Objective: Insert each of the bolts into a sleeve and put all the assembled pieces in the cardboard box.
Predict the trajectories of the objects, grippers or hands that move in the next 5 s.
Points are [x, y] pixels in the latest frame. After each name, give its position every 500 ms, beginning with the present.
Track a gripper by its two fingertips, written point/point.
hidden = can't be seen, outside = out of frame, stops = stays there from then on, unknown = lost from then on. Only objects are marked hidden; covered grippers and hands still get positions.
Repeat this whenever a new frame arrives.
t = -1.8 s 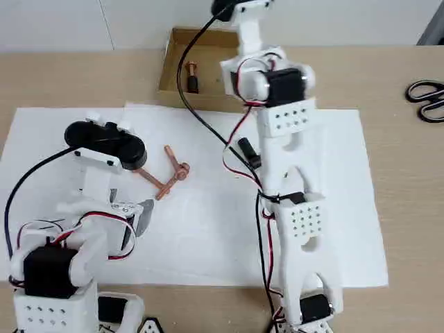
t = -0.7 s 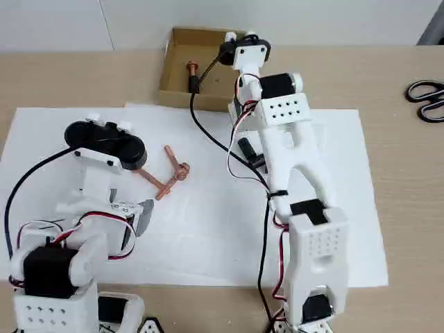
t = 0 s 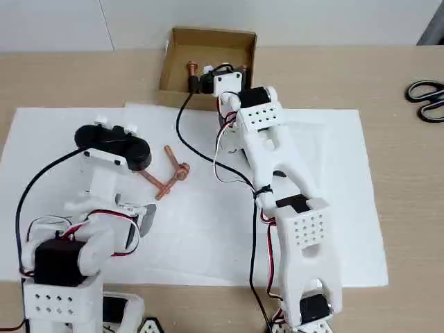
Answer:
copper bolt: [151, 178] [151, 178] [151, 178] [151, 178] [151, 178] [151, 169] [151, 153] [152, 134] [168, 119] [195, 125] [192, 159]
black sleeve: hidden hidden hidden hidden hidden hidden hidden hidden [296, 131] [289, 174] hidden
left gripper: [118, 194]/[155, 205] [118, 194]/[155, 205] [108, 186]/[147, 196] [114, 158]/[148, 161] [125, 174]/[150, 161] [134, 173]/[151, 157] [140, 153]/[153, 144] [145, 134]/[156, 131] [158, 122]/[174, 121] [180, 129]/[199, 127] [183, 160]/[198, 159]
right gripper: [240, 153]/[259, 146] [241, 152]/[255, 146] [239, 130]/[253, 126] [255, 116]/[269, 112] [259, 115]/[274, 111] [262, 113]/[276, 109] [264, 108]/[279, 104] [274, 106]/[294, 100] [283, 136]/[307, 128] [266, 186]/[285, 177] [252, 198]/[269, 188]

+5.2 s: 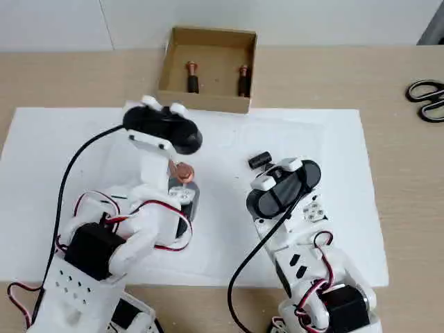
copper bolt: [182, 182] [180, 198] [178, 214] [176, 216] [176, 216] [176, 216] [176, 216] [176, 212] [177, 176] [196, 157] [215, 144]
left gripper: [176, 181]/[190, 182] [175, 193]/[188, 196] [174, 205]/[186, 210] [174, 206]/[188, 212] [175, 206]/[189, 212] [170, 202]/[187, 210] [171, 207]/[190, 215] [176, 202]/[187, 208] [177, 167]/[188, 172] [192, 153]/[204, 156] [210, 141]/[224, 143]
right gripper: [256, 200]/[273, 191] [261, 198]/[279, 189] [266, 195]/[284, 187] [266, 195]/[284, 187] [266, 195]/[284, 187] [266, 195]/[284, 187] [268, 194]/[286, 185] [269, 194]/[287, 185] [272, 197]/[291, 189] [270, 198]/[290, 191] [264, 204]/[284, 196]

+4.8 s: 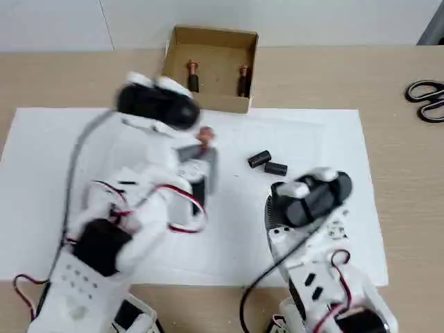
copper bolt: [205, 148] [226, 141] [240, 144] [243, 146] [244, 154] [242, 167] [241, 182] [247, 193] hidden [257, 44] hidden
black sleeve: [279, 192] [268, 199] [253, 196] [250, 196] [251, 197] hidden hidden hidden [276, 170] [257, 48] hidden
left gripper: [200, 145]/[213, 148] [220, 138]/[235, 140] [234, 140]/[250, 143] [237, 142]/[253, 144] [238, 150]/[253, 153] [236, 164]/[252, 167] [232, 176]/[252, 181] [193, 176]/[228, 185] [103, 165]/[149, 175] [90, 189]/[137, 194] [90, 189]/[137, 194]
right gripper: [268, 199]/[289, 192] [258, 206]/[277, 198] [244, 204]/[263, 196] [241, 205]/[260, 196] [242, 205]/[261, 196] [241, 206]/[260, 197] [241, 207]/[259, 198] [250, 198]/[269, 190] [271, 178]/[289, 171] [248, 55]/[266, 49] [220, 67]/[235, 63]

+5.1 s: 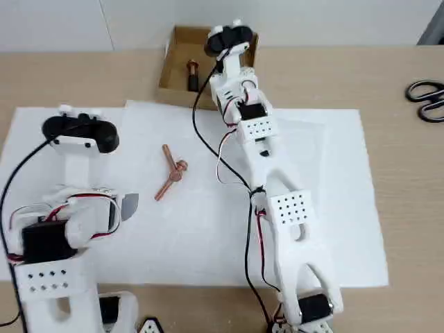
black sleeve: hidden hidden hidden [276, 169] hidden hidden [276, 169] hidden [276, 171] [279, 178] [280, 179]
right gripper: [215, 73]/[230, 69] [210, 63]/[236, 56] [236, 66]/[264, 61] [262, 68]/[293, 65] [269, 115]/[301, 111] [268, 164]/[293, 152] [269, 173]/[284, 149] [268, 176]/[280, 155] [269, 179]/[280, 160] [274, 184]/[281, 166] [276, 185]/[281, 168]

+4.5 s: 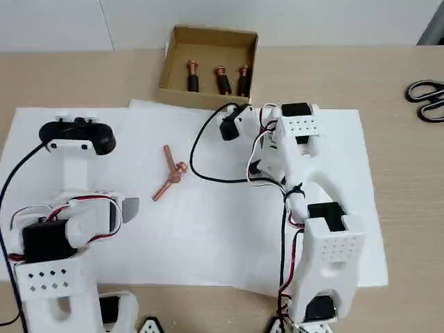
black sleeve: [279, 178] [280, 179] [281, 180] [282, 181] [284, 182] [284, 182] [287, 182] [291, 169] [292, 157] stops
left gripper: [89, 193]/[138, 198] [89, 193]/[138, 198] [89, 193]/[138, 198] [89, 193]/[138, 198] [89, 193]/[138, 198] [89, 193]/[138, 198] [89, 193]/[138, 198] [89, 191]/[138, 196] [120, 176]/[155, 182] [148, 162]/[171, 167] [161, 160]/[172, 162]
right gripper: [274, 184]/[281, 166] [276, 185]/[281, 168] [278, 186]/[281, 169] [280, 188]/[282, 172] [282, 190]/[283, 174] [283, 190]/[284, 174] [285, 189]/[286, 174] [288, 176]/[289, 161] [291, 163]/[290, 148] stops

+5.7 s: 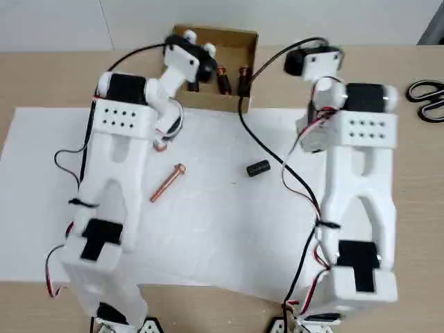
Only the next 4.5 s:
copper bolt: [162, 137] [162, 153] [153, 157] [150, 162] hidden hidden hidden [169, 138] hidden hidden
copper bolt: [168, 182] [168, 182] [168, 182] [168, 182] [168, 182] [168, 182] [168, 182] [168, 182] [161, 171] [175, 144]
black sleeve: [316, 146] hidden hidden hidden hidden hidden hidden hidden [321, 110] hidden
left gripper: [157, 132]/[168, 137] [157, 148]/[167, 153] [143, 155]/[153, 160] [142, 180]/[152, 186] [153, 184]/[167, 190] [157, 180]/[172, 188] [161, 177]/[175, 185] [166, 175]/[177, 182] [159, 159]/[170, 163] [170, 137]/[185, 140]
right gripper: [316, 152]/[314, 137] [326, 141]/[323, 126] [327, 140]/[324, 125] [327, 140]/[324, 125] [327, 140]/[325, 125] [326, 140]/[324, 125] [322, 140]/[321, 125] [317, 140]/[318, 125] [314, 124]/[327, 113] [314, 174]/[336, 164]

